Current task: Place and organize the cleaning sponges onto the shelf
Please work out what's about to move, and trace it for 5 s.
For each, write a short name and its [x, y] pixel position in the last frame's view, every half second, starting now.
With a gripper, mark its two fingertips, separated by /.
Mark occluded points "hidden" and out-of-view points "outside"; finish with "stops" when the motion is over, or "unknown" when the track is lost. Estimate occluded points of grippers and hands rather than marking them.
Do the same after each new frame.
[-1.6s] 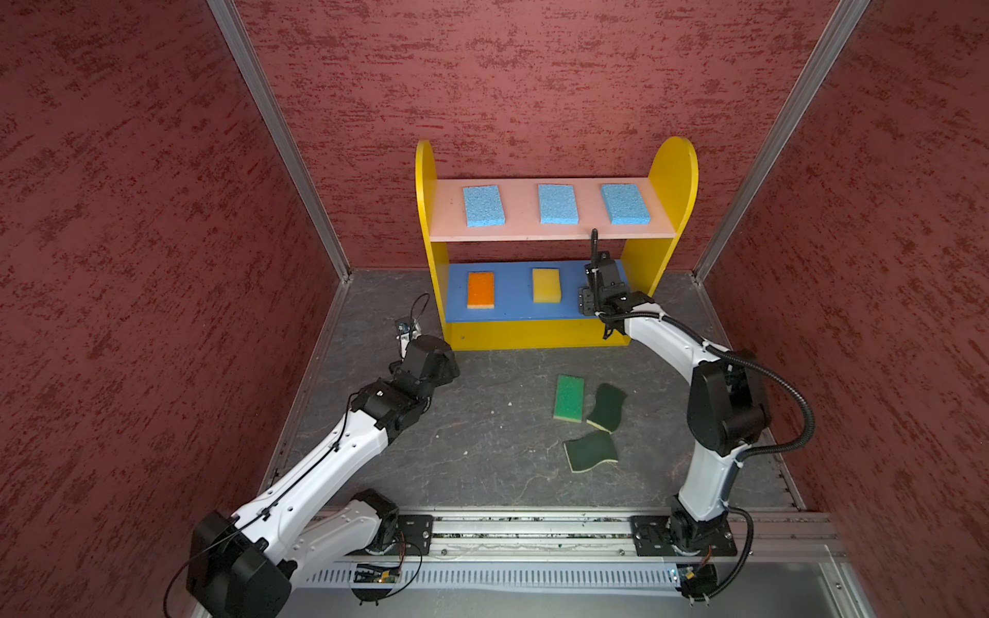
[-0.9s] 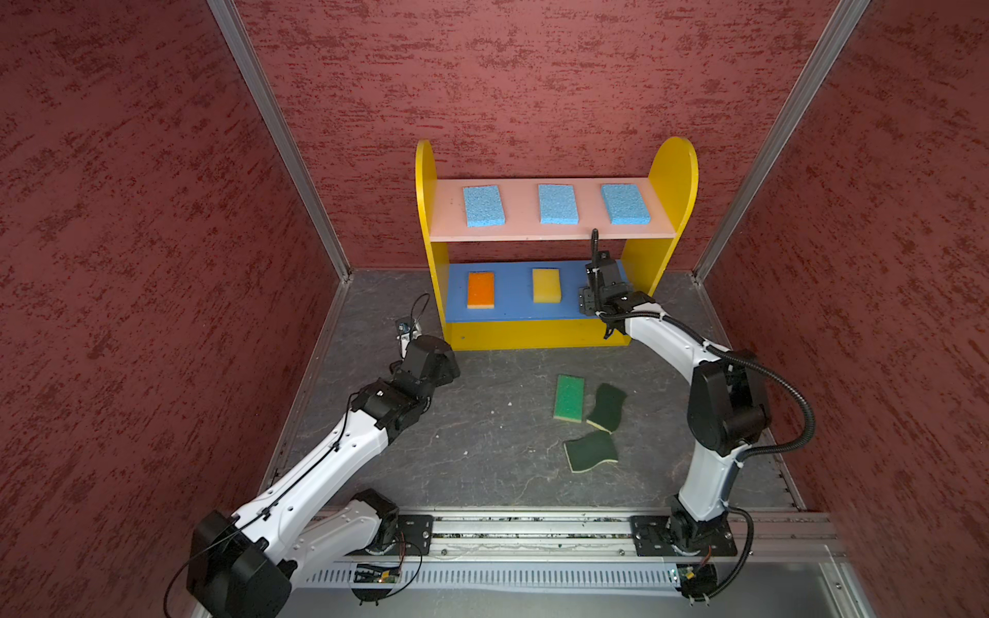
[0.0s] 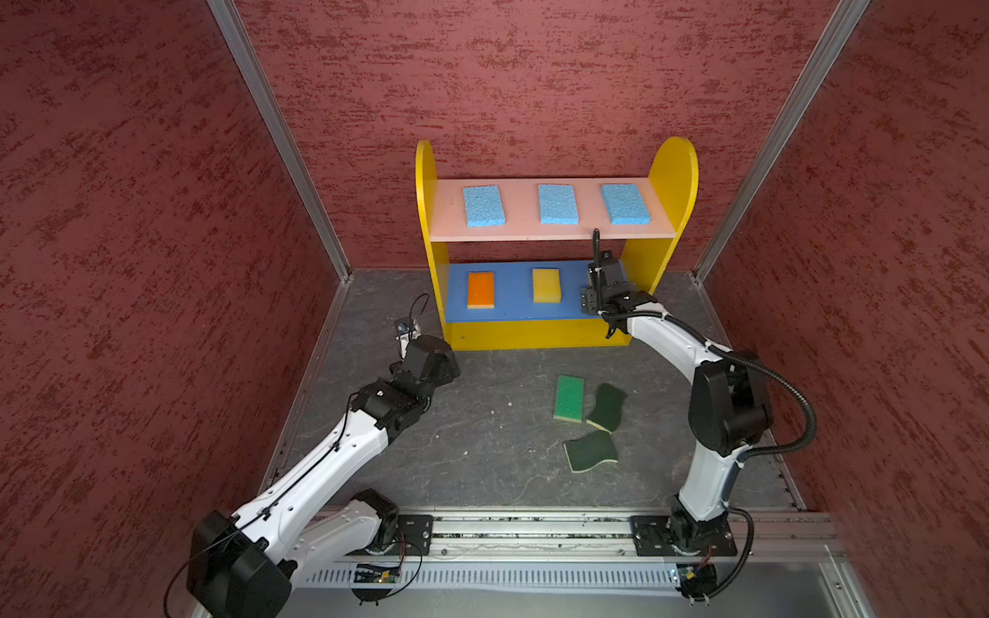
left gripper: [419, 348]/[450, 362] [417, 348]/[449, 362] [416, 348]/[448, 362] [424, 357]/[455, 372] [446, 368]/[473, 387] [468, 379]/[491, 402] [505, 383]/[524, 408] [536, 391]/[550, 419] [567, 405]/[569, 436] [590, 422]/[588, 452] [596, 429]/[598, 458]
right gripper: [587, 281]/[621, 280] [591, 285]/[625, 283] [595, 289]/[629, 286] [615, 311]/[648, 305] [633, 341]/[666, 334] [651, 372]/[683, 363] [651, 382]/[683, 372] [646, 395]/[676, 382] [644, 401]/[673, 385] stops

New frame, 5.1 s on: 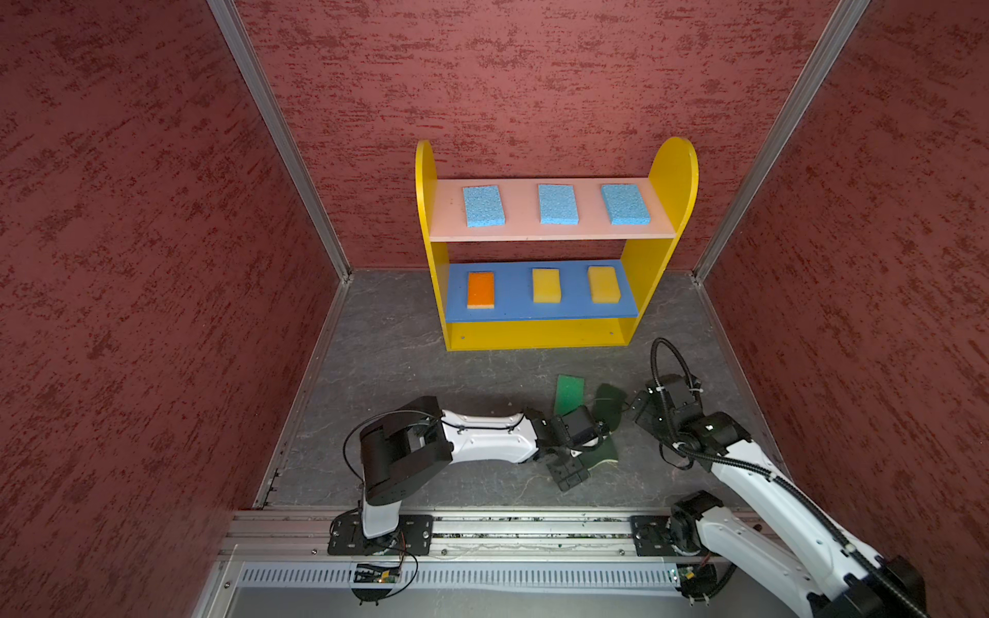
dark green wavy sponge: [590, 451] [592, 451] [592, 450] [590, 450] [581, 450] [563, 450] [560, 450] [562, 451] hidden hidden hidden
left gripper: [596, 430]/[600, 459] [596, 433]/[601, 460] [595, 433]/[601, 459] [593, 433]/[599, 458] [584, 433]/[591, 457] [564, 433]/[576, 455] [562, 433]/[574, 455] [564, 431]/[576, 454] [558, 429]/[572, 450] [533, 424]/[550, 442] [499, 409]/[519, 425]

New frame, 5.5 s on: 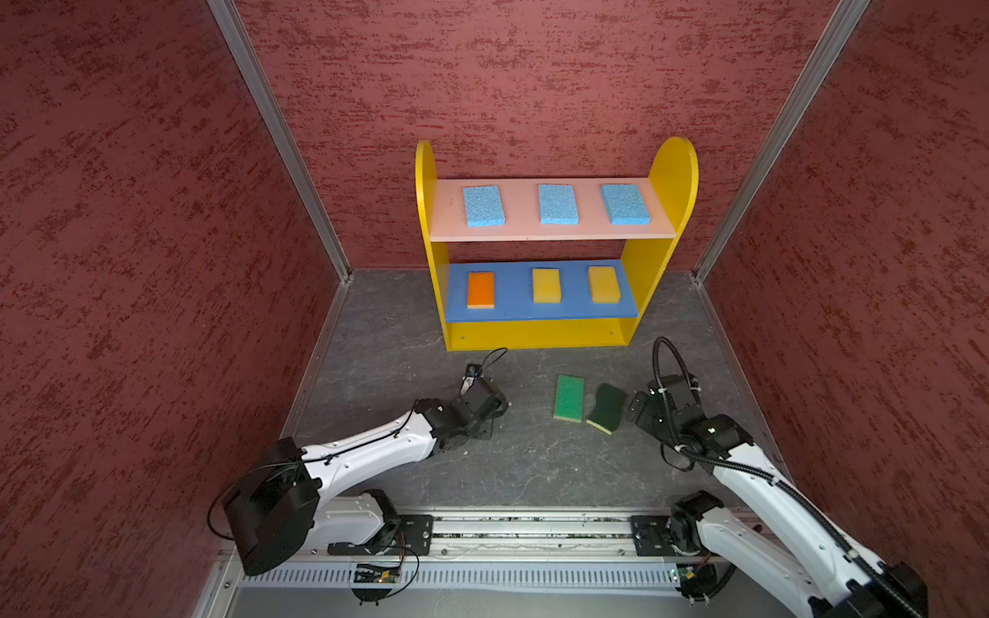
left gripper: [476, 389]/[499, 402] [477, 371]/[502, 380] [473, 354]/[498, 362] [470, 343]/[495, 351] [469, 337]/[494, 344] [469, 332]/[493, 338] stops
right gripper: [644, 403]/[672, 386] [644, 403]/[672, 386] [641, 401]/[669, 384] [637, 398]/[664, 381] [631, 396]/[659, 379] [626, 394]/[654, 377] stops

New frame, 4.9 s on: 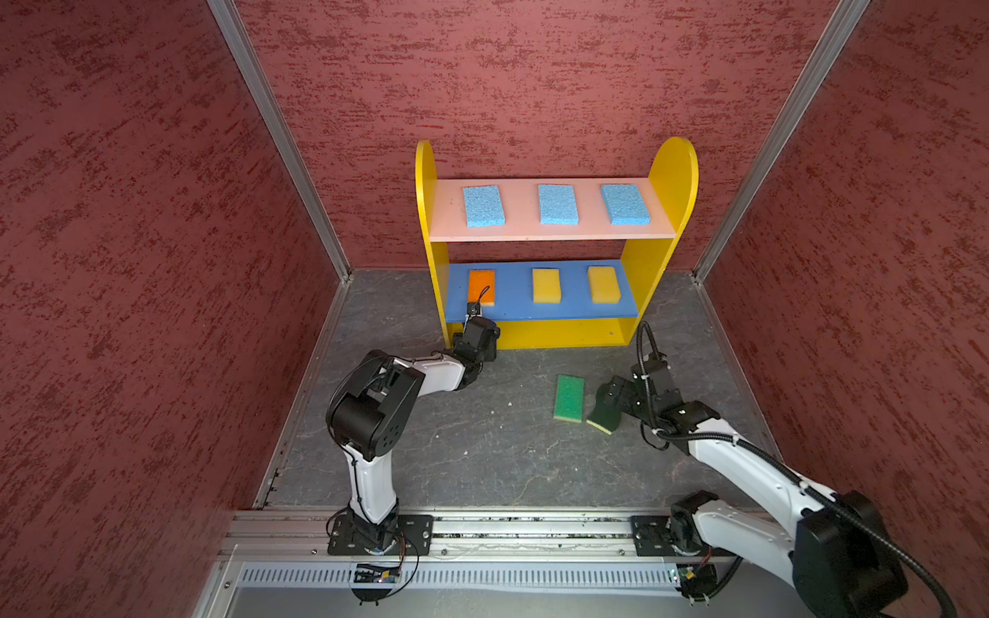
left gripper: [465, 329]/[490, 332] [462, 327]/[495, 332] [462, 326]/[496, 331] [463, 325]/[497, 331] [462, 328]/[496, 333] [460, 322]/[494, 327] [460, 312]/[494, 318] [462, 303]/[496, 310] [464, 295]/[498, 301] [465, 288]/[499, 293] [464, 287]/[498, 290]

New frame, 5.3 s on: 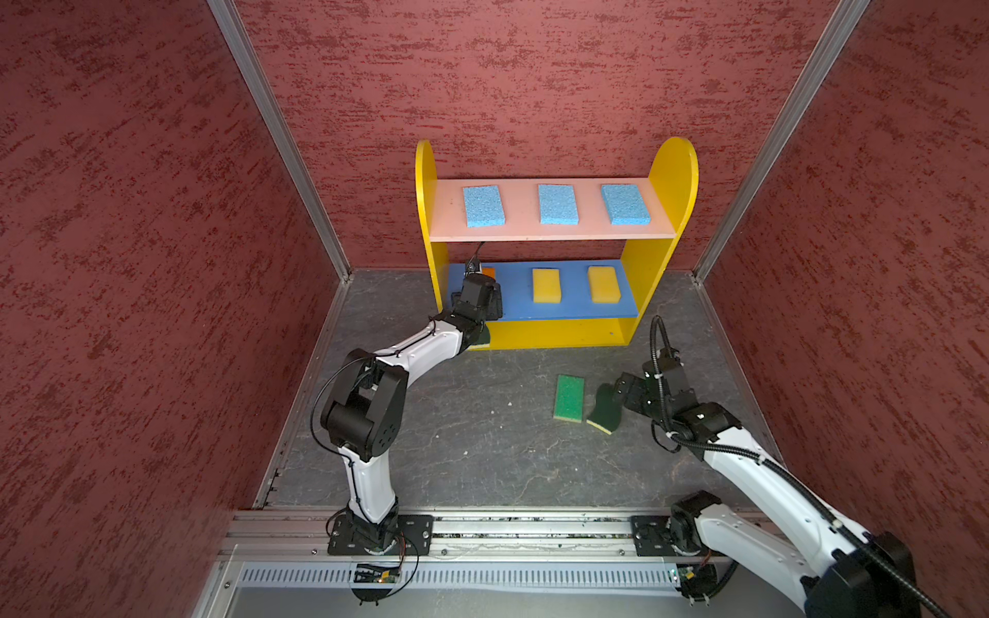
left gripper: [464, 286]/[498, 289] [465, 286]/[499, 290] [467, 284]/[501, 288] [468, 284]/[498, 287] [470, 285]/[497, 289] [470, 286]/[498, 290] [465, 287]/[500, 292] [454, 315]/[488, 323] [443, 350]/[475, 360] [434, 383]/[465, 394] [431, 389]/[462, 400]

